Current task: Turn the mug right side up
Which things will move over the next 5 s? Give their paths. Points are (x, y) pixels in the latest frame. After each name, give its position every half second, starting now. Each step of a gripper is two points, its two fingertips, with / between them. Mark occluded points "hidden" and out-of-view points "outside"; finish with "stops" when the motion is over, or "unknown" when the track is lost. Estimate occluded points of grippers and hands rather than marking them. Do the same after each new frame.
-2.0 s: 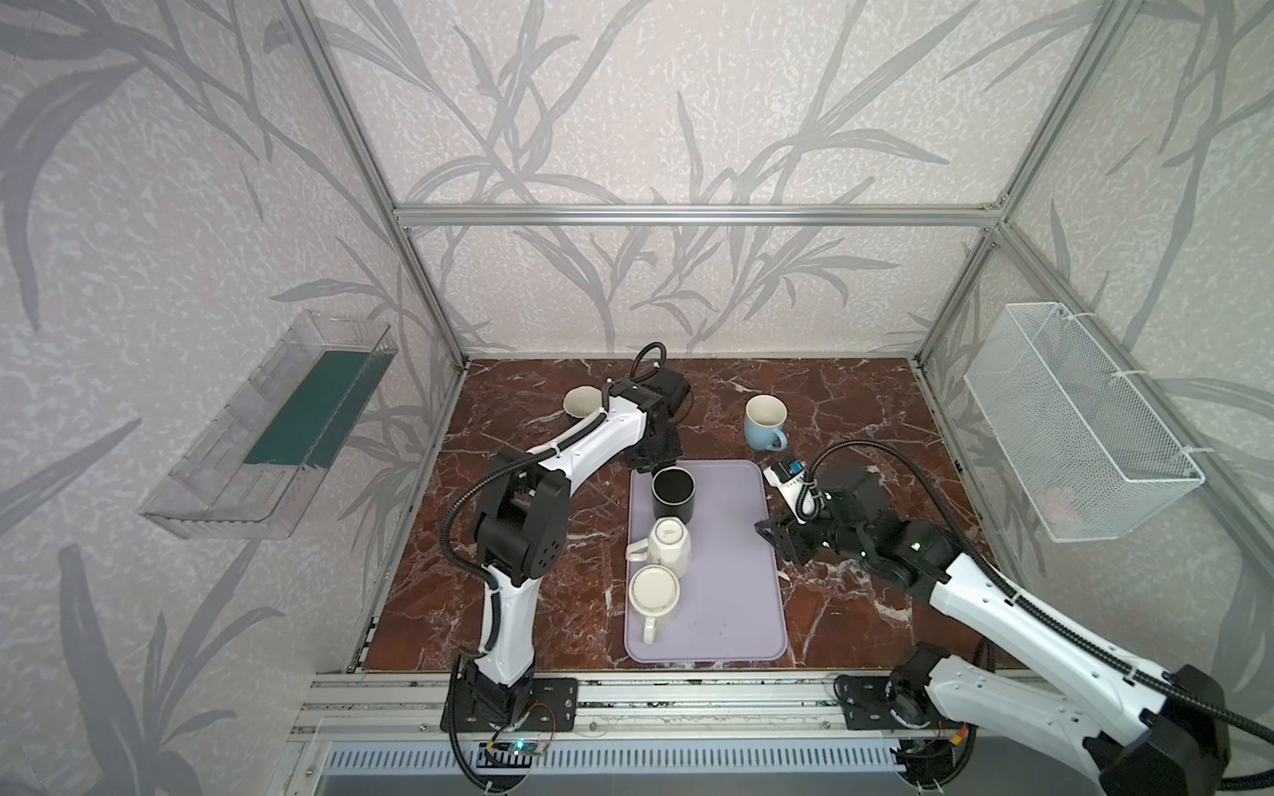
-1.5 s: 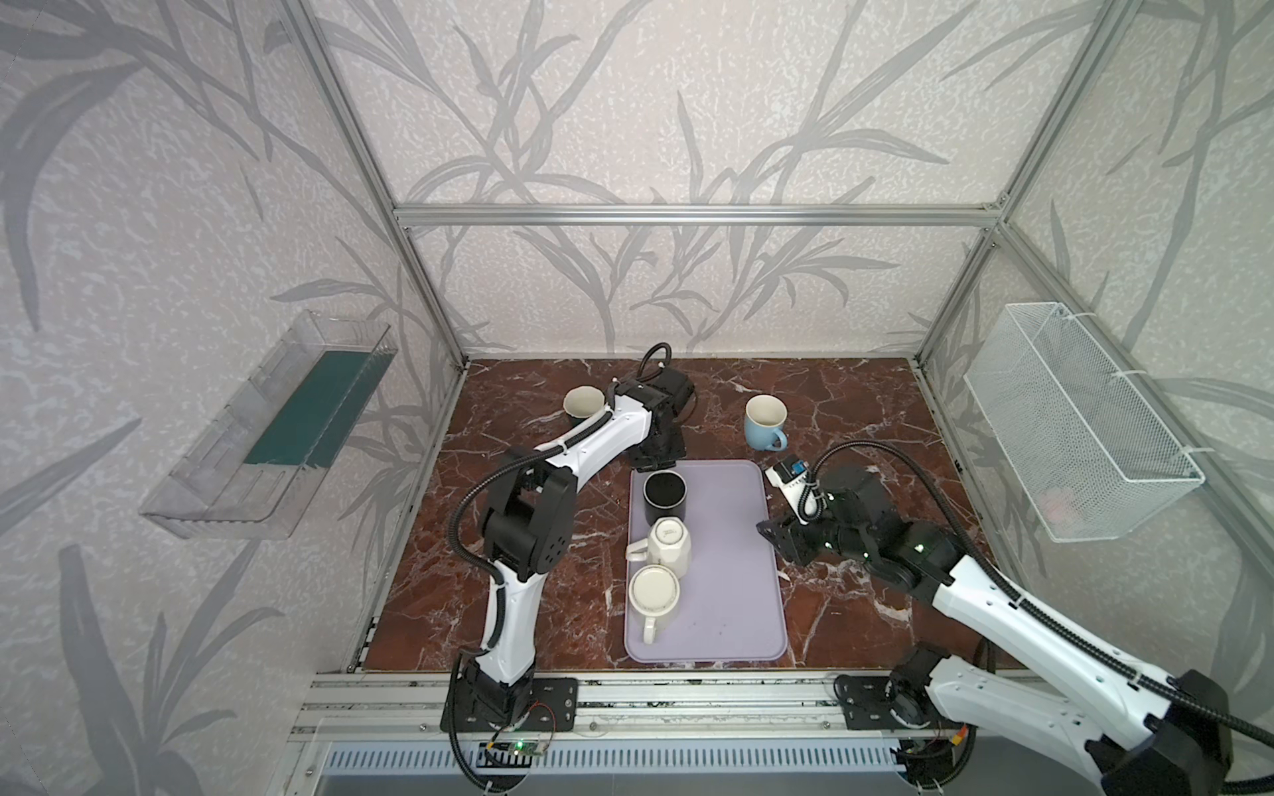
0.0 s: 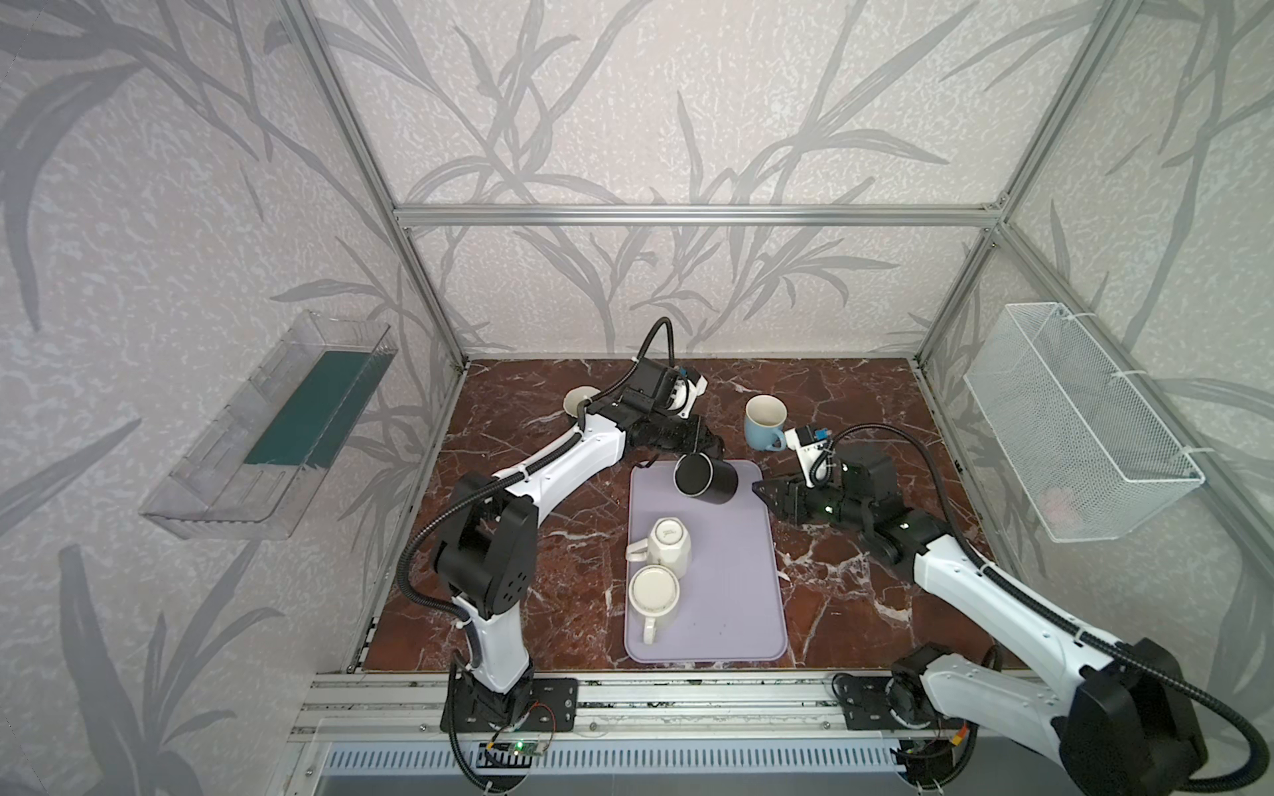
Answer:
black mug: (707, 478) (716, 475) (726, 473) (733, 472) (738, 472) (739, 472) (739, 473) (735, 490) (730, 509) (731, 520) (734, 521)
robot's left gripper: (711, 440)/(716, 440) (729, 427)/(732, 428) (735, 423)/(738, 425) (737, 430)/(739, 431) (741, 428)/(743, 429) (738, 426)/(739, 427) (738, 426)/(739, 427) (715, 418)/(723, 424) (692, 453)/(702, 462) (708, 474)/(716, 483) (716, 474)/(724, 482)
robot's right gripper: (754, 487)/(770, 481) (760, 459)/(771, 454) (757, 454)/(764, 445) (752, 448)/(754, 439) (752, 440)/(749, 432) (757, 441)/(754, 435) (758, 439)/(756, 436) (749, 451)/(748, 448) (726, 475)/(726, 471) (727, 491)/(727, 487) (727, 492)/(727, 488)

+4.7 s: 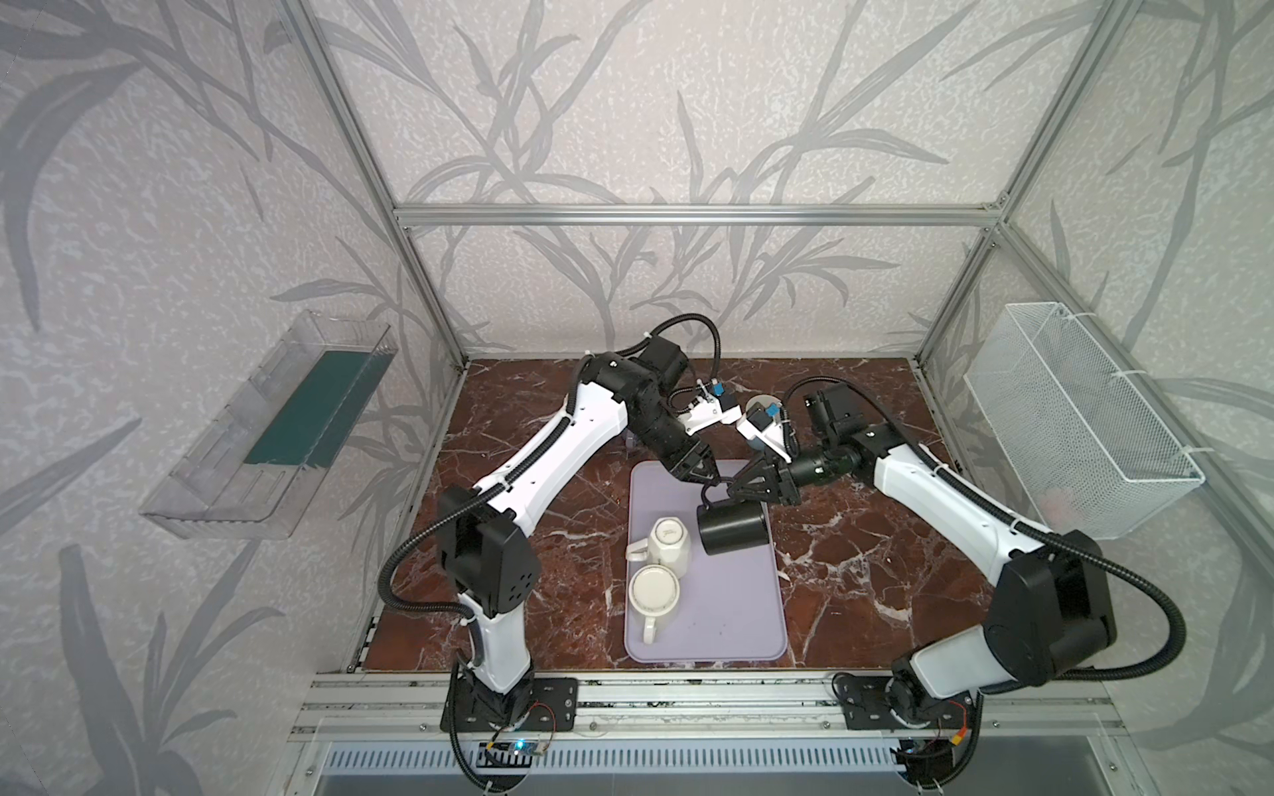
black mug: (733, 523) (734, 520) (735, 519) (735, 517) (732, 513) (724, 498) (715, 479) (722, 474) (724, 474) (723, 474) (732, 483)
robot's left gripper: (714, 474)/(721, 482) (718, 475)/(725, 484) (721, 484)/(727, 492) (722, 489)/(725, 493) (723, 487)/(726, 490) (703, 487)/(707, 490) (698, 461)/(702, 466) (702, 460)/(706, 465) (708, 461)/(711, 466) (705, 449)/(711, 459) (712, 456)/(718, 468)
robot's right gripper: (728, 493)/(728, 489) (729, 490)/(729, 487) (731, 483)/(730, 479) (732, 483)/(731, 479) (737, 478)/(737, 474) (753, 448)/(755, 440) (758, 449)/(764, 448) (751, 455)/(758, 458) (736, 466)/(737, 467) (737, 468)/(738, 469) (753, 479)/(754, 479)

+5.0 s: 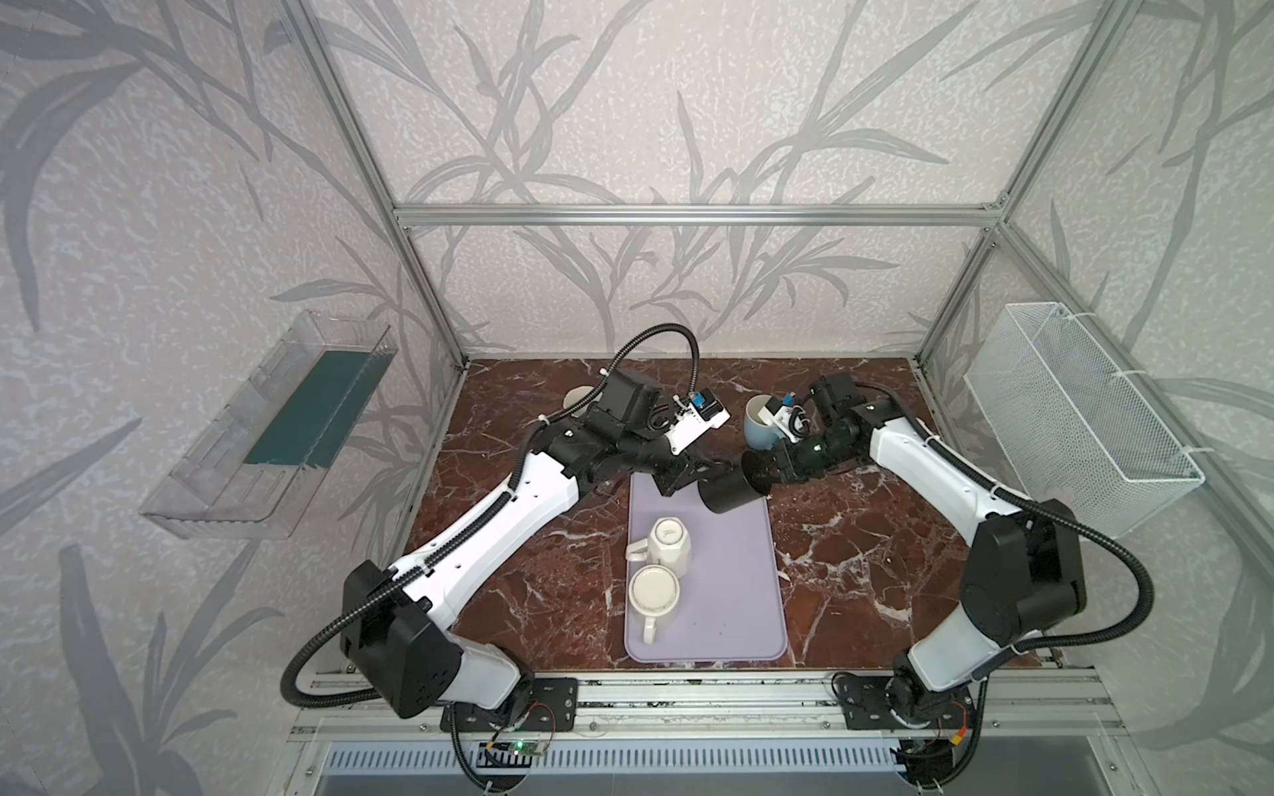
black mug: (733, 484) (735, 492) (735, 497) (733, 500) (730, 498) (708, 450) (692, 412) stops
robot's left gripper: (711, 458)/(718, 470) (707, 474)/(713, 486) (712, 482)/(717, 496) (716, 488)/(720, 499) (714, 490)/(716, 496) (689, 465)/(694, 470) (686, 428)/(692, 430) (682, 415)/(688, 416) (681, 422)/(687, 422) stops
robot's right gripper: (753, 479)/(754, 479) (755, 486)/(756, 485) (753, 491)/(755, 491) (751, 492)/(753, 492) (749, 487)/(753, 485) (780, 446)/(789, 445) (799, 462)/(809, 461) (809, 490)/(819, 488) (814, 494)/(825, 493) stops

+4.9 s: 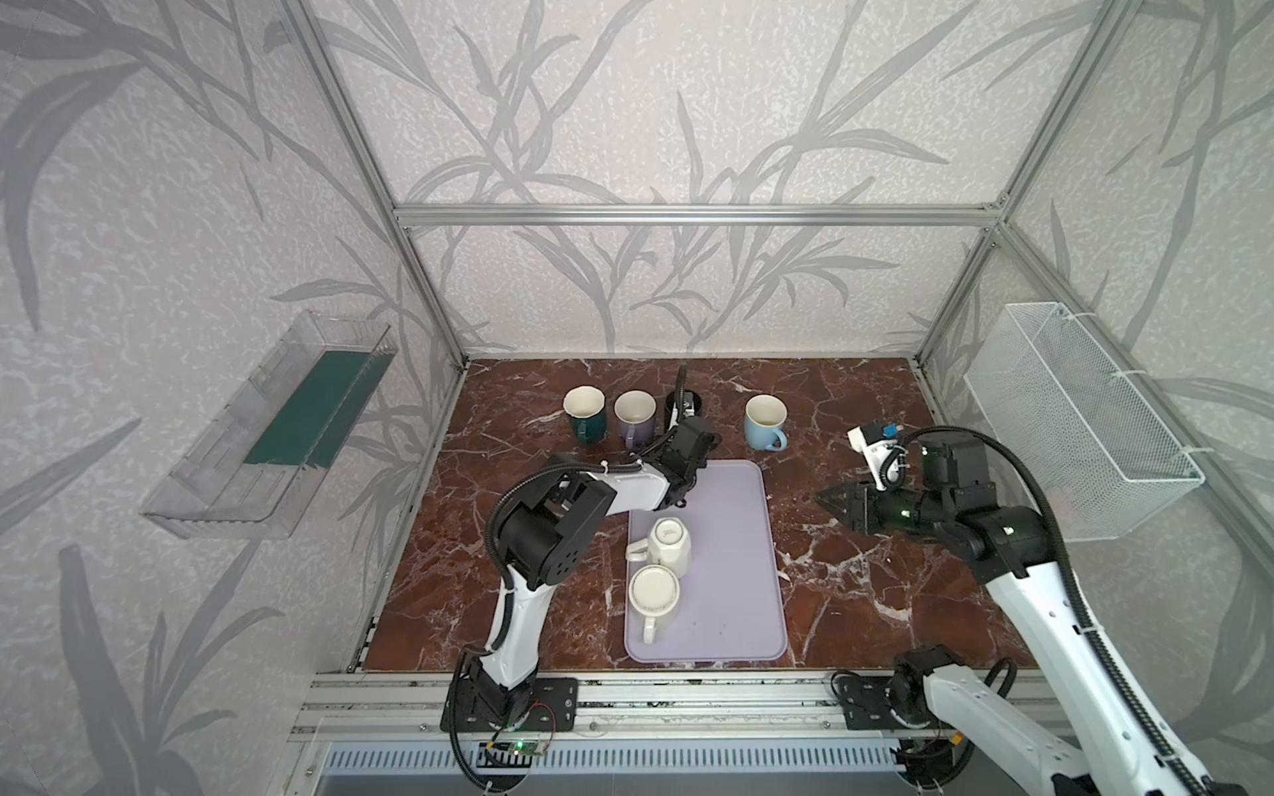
robot's left gripper: (680, 430)/(686, 431) (680, 423)/(694, 424) (679, 408)/(700, 411) (665, 422)/(687, 429) (608, 498)/(629, 504) (608, 533)/(628, 538) (626, 554)/(644, 560) (633, 548)/(651, 556) (647, 548)/(664, 556) (646, 521)/(664, 530) (635, 521)/(653, 530)
robot's right gripper: (816, 497)/(827, 496) (816, 500)/(828, 498) (816, 500)/(828, 498) (797, 509)/(809, 505) (785, 516)/(796, 511) (726, 573)/(736, 564) (704, 570)/(715, 562) (690, 565)/(701, 558) (688, 540)/(698, 536) (688, 516)/(698, 513) (708, 508)/(718, 503)

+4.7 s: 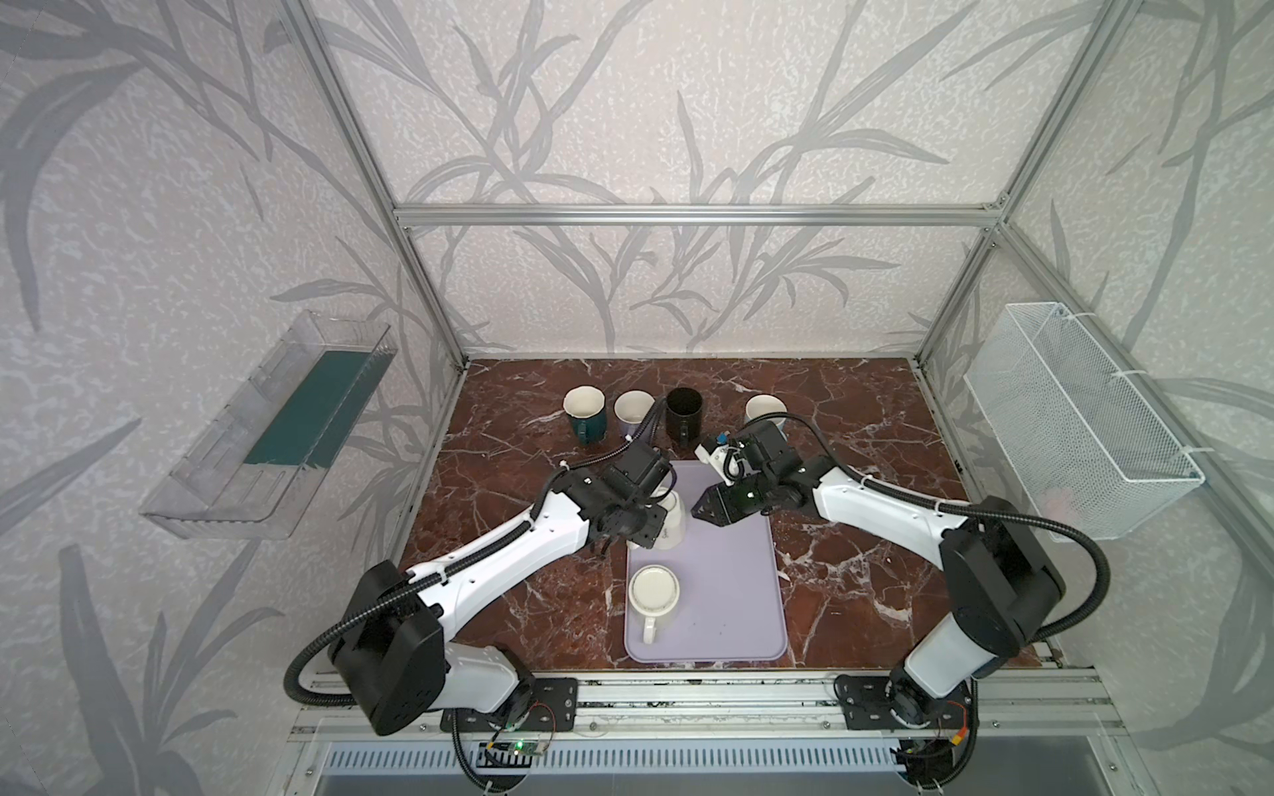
white mug with lettering: (663, 521) (665, 521) (667, 517) (666, 512) (668, 500) (682, 465) (696, 429) (713, 401) (726, 391) (733, 388) (739, 386)
robot's left gripper: (638, 517)/(657, 526) (633, 522)/(651, 532) (640, 521)/(656, 530) (644, 525)/(658, 533) (649, 519)/(653, 521) (663, 500)/(667, 503) (685, 452)/(690, 453) (708, 428)/(713, 428) (724, 418)/(728, 418) (730, 419)/(733, 419) (735, 416)/(738, 416)
robot's right gripper: (693, 513)/(703, 509) (719, 510)/(730, 504) (736, 516)/(748, 510) (739, 516)/(751, 510) (742, 525)/(755, 520) (744, 532)/(757, 528) (744, 503)/(756, 505) (748, 457)/(754, 461) (745, 433)/(747, 437) (748, 425)/(747, 427) (750, 420)/(748, 421)

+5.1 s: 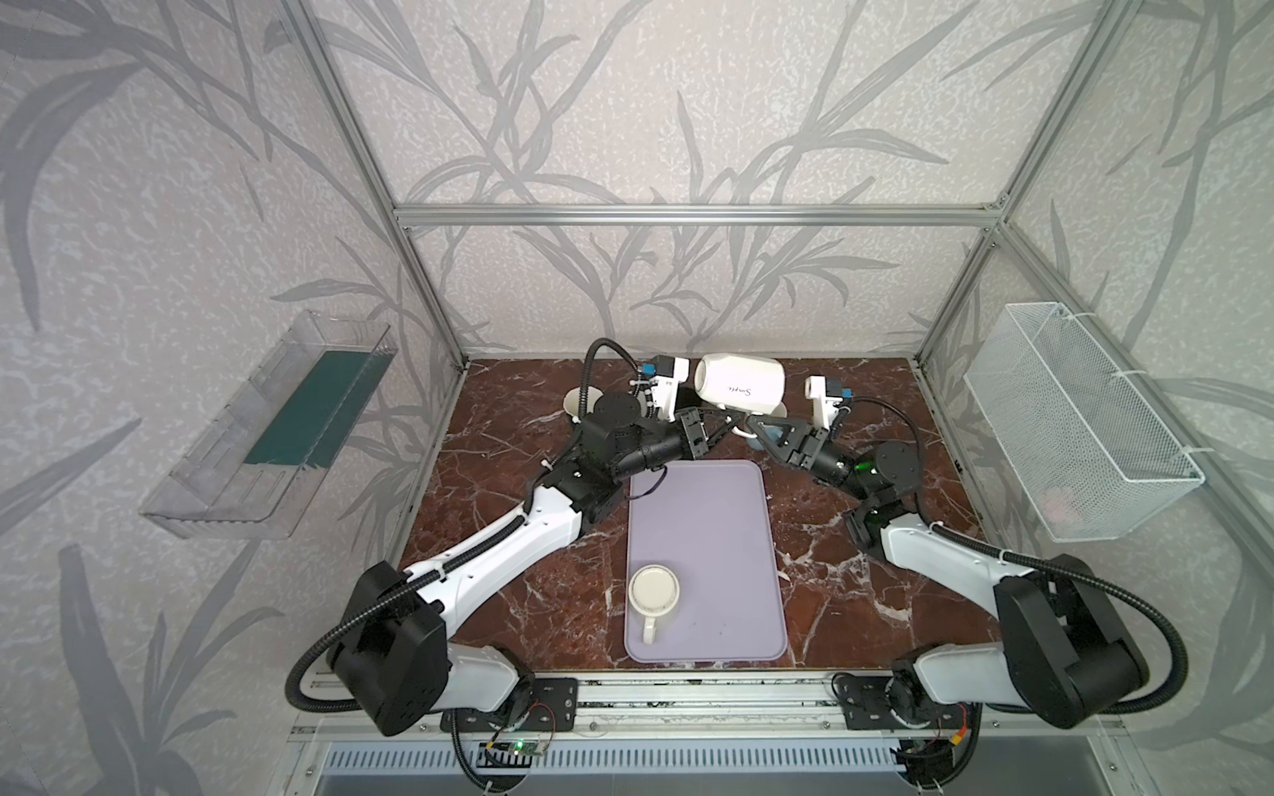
white mug with lettering: (741, 386) (741, 386) (739, 393) (738, 402) (733, 422) (731, 453) (726, 472) (723, 466) (723, 460) (724, 451) (725, 446)
robot's left gripper: (736, 415)/(738, 415) (734, 413)/(736, 413) (728, 414)/(734, 414) (723, 427)/(730, 426) (717, 447)/(724, 446) (712, 441)/(719, 441) (696, 443)/(704, 443) (675, 449)/(684, 449) (666, 456)/(675, 456) stops
robot's right gripper: (750, 420)/(748, 421) (750, 420)/(749, 421) (753, 425)/(753, 426) (753, 436)/(752, 438) (750, 455)/(751, 457) (749, 479)/(750, 481) (741, 498)/(743, 500) (732, 482)/(736, 482) (729, 479)/(733, 478) (728, 463)/(733, 463) (731, 457)/(736, 457)

